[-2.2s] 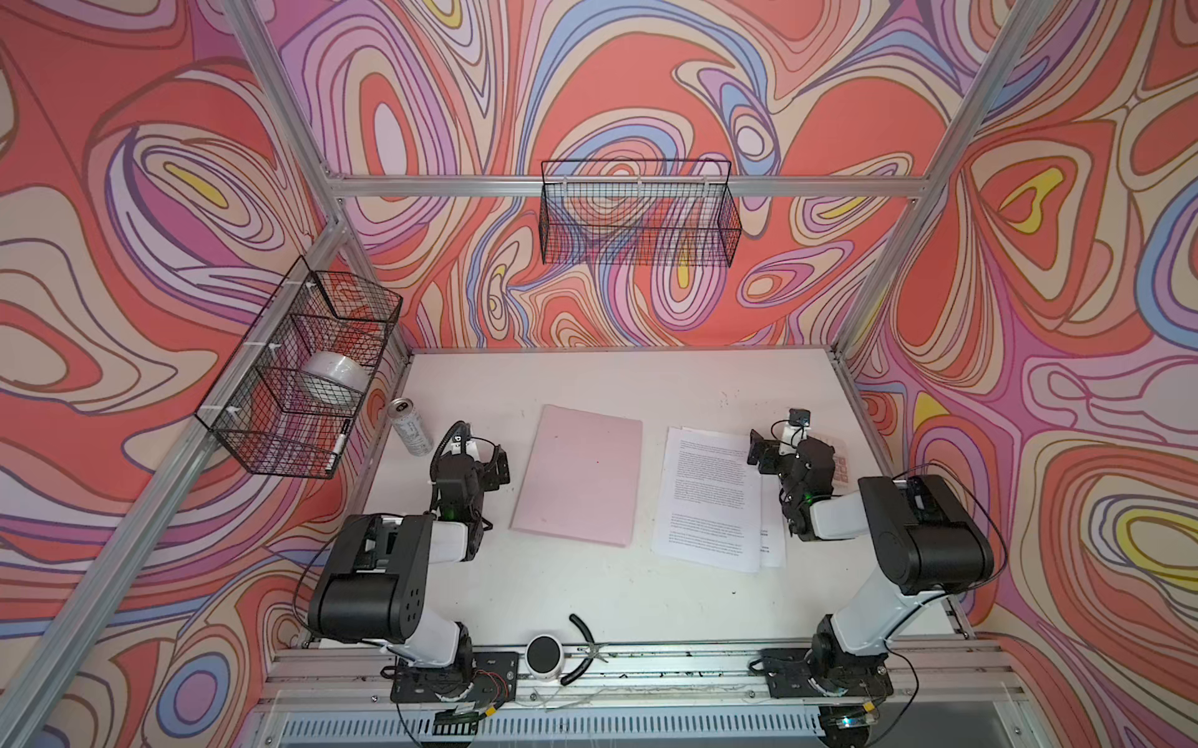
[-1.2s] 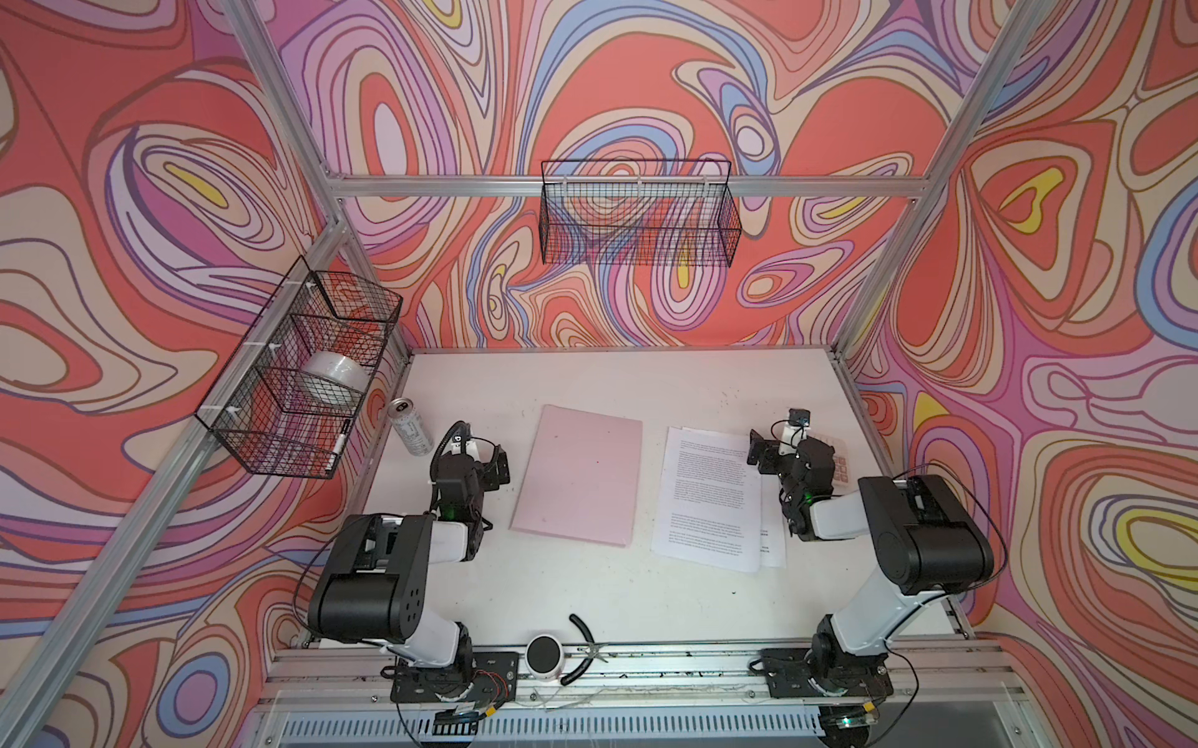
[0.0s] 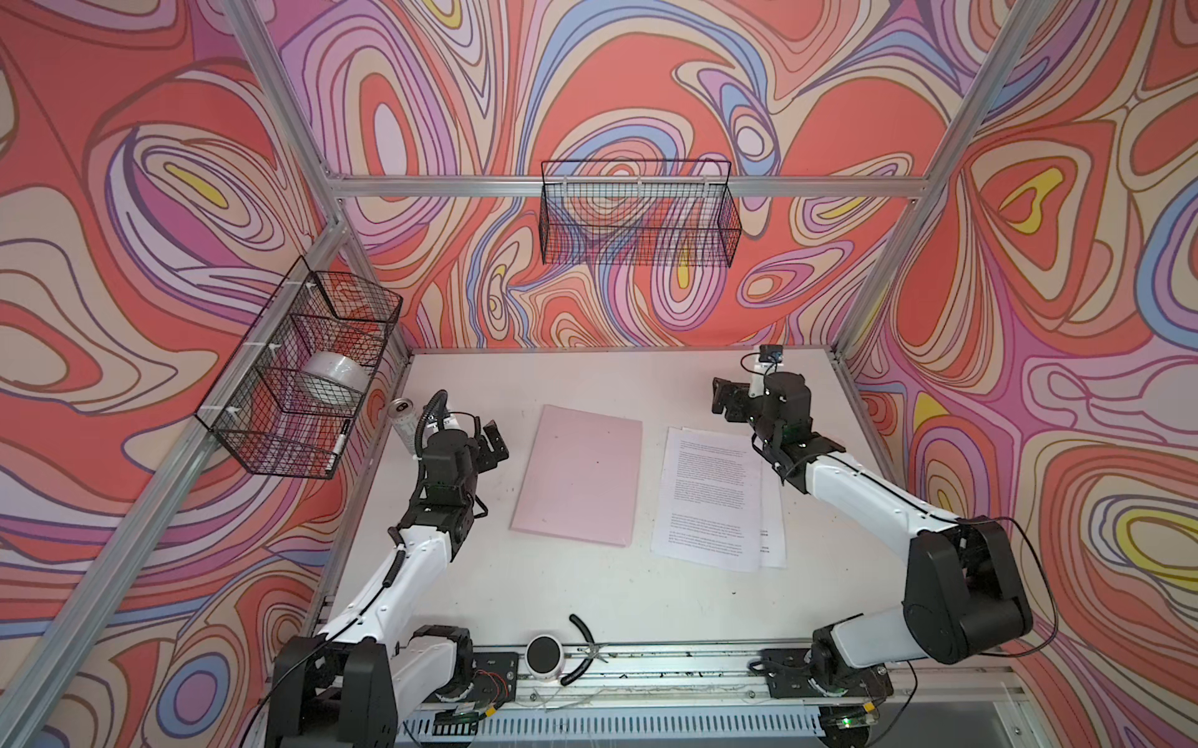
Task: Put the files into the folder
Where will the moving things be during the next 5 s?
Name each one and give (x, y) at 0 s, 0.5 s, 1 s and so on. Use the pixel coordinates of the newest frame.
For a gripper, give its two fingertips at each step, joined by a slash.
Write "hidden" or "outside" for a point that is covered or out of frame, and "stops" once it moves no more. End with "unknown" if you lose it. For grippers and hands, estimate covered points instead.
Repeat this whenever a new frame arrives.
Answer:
robot's left gripper: (446, 440)/(493, 424) (480, 499)/(519, 479) (494, 508)/(530, 488) (501, 505)/(534, 485) (503, 506)/(536, 487) (506, 506)/(539, 488) (507, 491)/(551, 487) (553, 492)/(595, 513) (586, 488)/(603, 498) (593, 488)/(595, 488) (542, 474)/(543, 474)
robot's right gripper: (713, 381)/(756, 384) (648, 458)/(666, 465) (633, 479)/(646, 487) (621, 483)/(633, 490) (619, 480)/(630, 487) (609, 469)/(611, 472) (614, 466)/(614, 466) (614, 449)/(614, 449) (613, 447)/(613, 448) (606, 433)/(620, 451) (633, 410)/(653, 428)

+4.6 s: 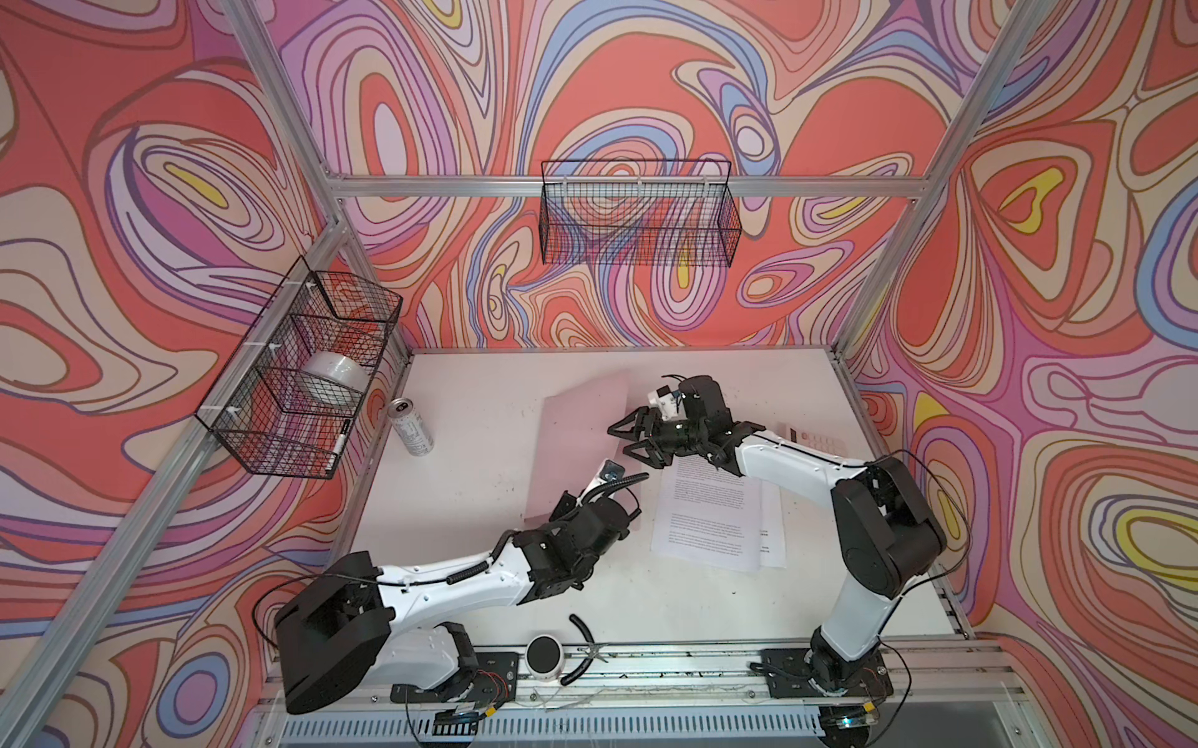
pink folder: (584, 456) (578, 460) (549, 465) (535, 467) (535, 467) (535, 467) (535, 467) (535, 467) (536, 466) (540, 470) (555, 474)
robot's left gripper: (591, 485)/(592, 486) (539, 476)/(540, 476) (488, 510)/(494, 506) (433, 558)/(449, 533) (453, 511)/(474, 490) (530, 464)/(558, 451) (525, 463)/(548, 450) (504, 506)/(524, 490) (492, 524)/(511, 505) stops
robot's right gripper: (609, 429)/(624, 448) (631, 414)/(650, 430) (609, 442)/(633, 450) (614, 460)/(637, 467) (618, 453)/(642, 458) (629, 440)/(654, 442) (627, 453)/(651, 457) (625, 455)/(646, 460) (629, 451)/(650, 456) (632, 463)/(633, 463) (655, 466)/(655, 466)

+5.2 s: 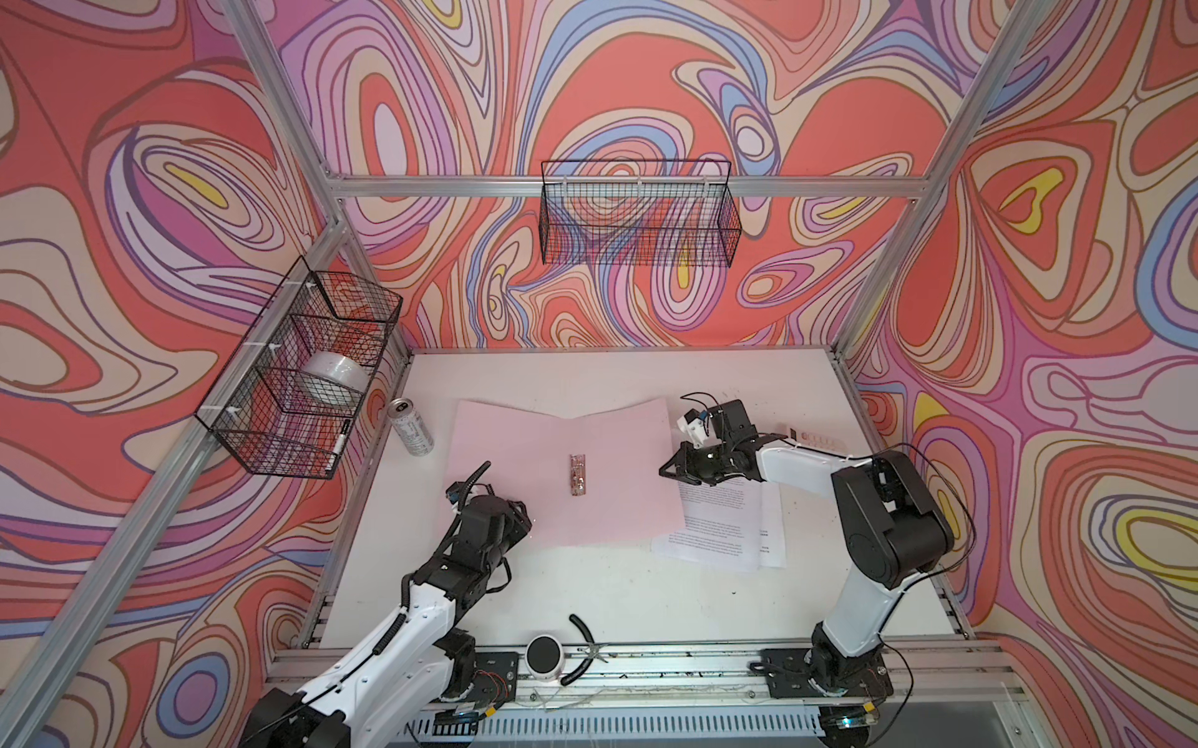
white sheet with dense text: (711, 497) (711, 497) (711, 497) (711, 497) (709, 497) (702, 494) (723, 458) (701, 383) (628, 364) (588, 433) (584, 445)
robot's left gripper: (502, 522)/(521, 505) (527, 492)/(549, 478) (551, 477)/(573, 465) (552, 477)/(573, 465) (553, 480)/(574, 468) (554, 481)/(575, 469) (539, 462)/(558, 449) (516, 461)/(534, 446) (488, 467)/(510, 446) (488, 475)/(512, 452) (489, 489)/(513, 467)
robot's right gripper: (661, 472)/(661, 473) (733, 461)/(741, 465) (768, 506)/(777, 512) (755, 512)/(764, 520) (746, 507)/(753, 515) (740, 511)/(740, 511) (754, 453)/(754, 453) (715, 346)/(715, 346) (653, 344)/(653, 344) (626, 426)/(626, 426) (608, 433)/(609, 433)

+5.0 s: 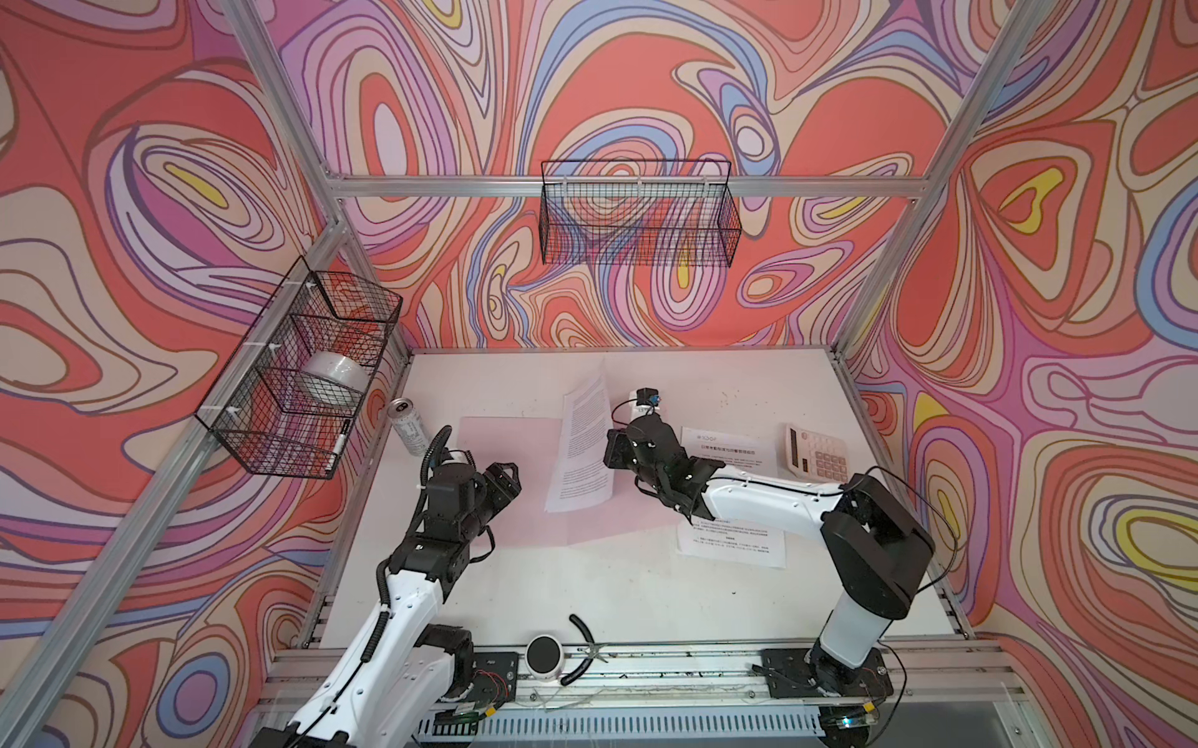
pink folder: (565, 475) (565, 475) (565, 475) (565, 475) (565, 475) (565, 475) (565, 475) (565, 475) (574, 473) (597, 469) (602, 470)
white sheet with dense text: (584, 445) (578, 447) (571, 464) (565, 471) (562, 477) (563, 475) (563, 475) (563, 475) (574, 473) (596, 468) (597, 467)
robot's left gripper: (489, 489)/(513, 467) (489, 492)/(513, 470) (490, 498)/(514, 476) (489, 502)/(513, 480) (490, 509)/(513, 486) (480, 506)/(505, 482) (464, 479)/(489, 455) (467, 466)/(488, 442) (472, 463)/(489, 439) (467, 444)/(488, 423) (474, 467)/(494, 446)
robot's right gripper: (608, 433)/(609, 433) (602, 436)/(602, 436) (600, 450)/(600, 450) (597, 455)/(597, 455) (592, 464)/(592, 464) (594, 438)/(622, 442) (682, 415)/(706, 427) (661, 433)/(674, 444) (666, 452)/(666, 452) (709, 435)/(709, 435) (687, 423)/(708, 425)

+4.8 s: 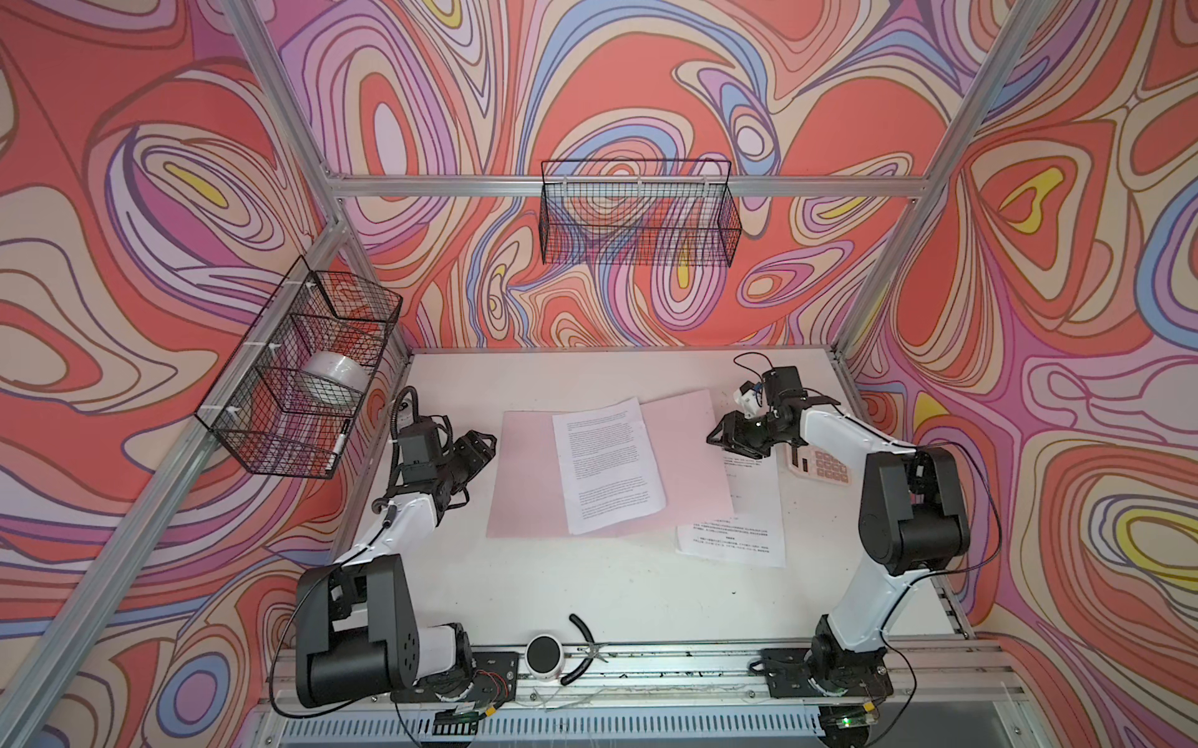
pink folder: (610, 467) (590, 473) stops
white sheet with dense text: (606, 466) (584, 468) (575, 469) (575, 469) (577, 469) (578, 469) (579, 469) (581, 469) (582, 469) (582, 466) (584, 459)
robot's left gripper: (473, 460)/(494, 439) (473, 467)/(494, 446) (464, 471)/(486, 450) (451, 482)/(475, 460) (454, 476)/(479, 455) (468, 467)/(489, 448) (481, 459)/(499, 441) (487, 454)/(504, 436) stops
robot's right gripper: (707, 440)/(724, 448) (648, 408)/(670, 405) (637, 415)/(658, 413) (627, 441)/(646, 440) (651, 458)/(668, 459) (650, 470)/(666, 471) (627, 445)/(642, 449) (606, 426)/(619, 430) (601, 436)/(607, 439) (604, 443)/(604, 443) (608, 421)/(608, 421)

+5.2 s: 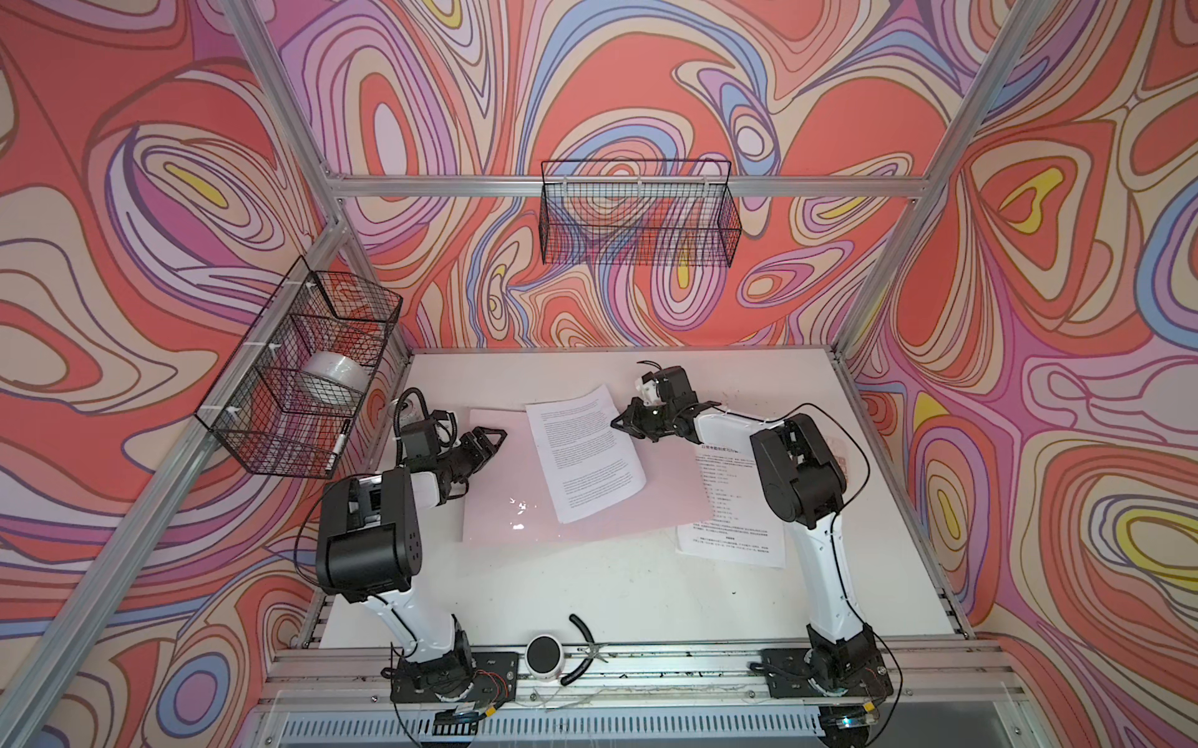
white sheet with dense text: (586, 454) (590, 460) (578, 463) (562, 465) (553, 472) (548, 473) (560, 456) (548, 460) (532, 464) stops
robot's right gripper: (612, 423)/(612, 423) (622, 432)/(622, 432) (621, 435)/(621, 435) (596, 437)/(596, 437) (588, 444)/(588, 444) (583, 447)/(584, 447) (597, 430)/(597, 430) (585, 433)/(586, 433) (568, 437)/(568, 437) (557, 437)/(569, 447) (584, 382)/(601, 391)

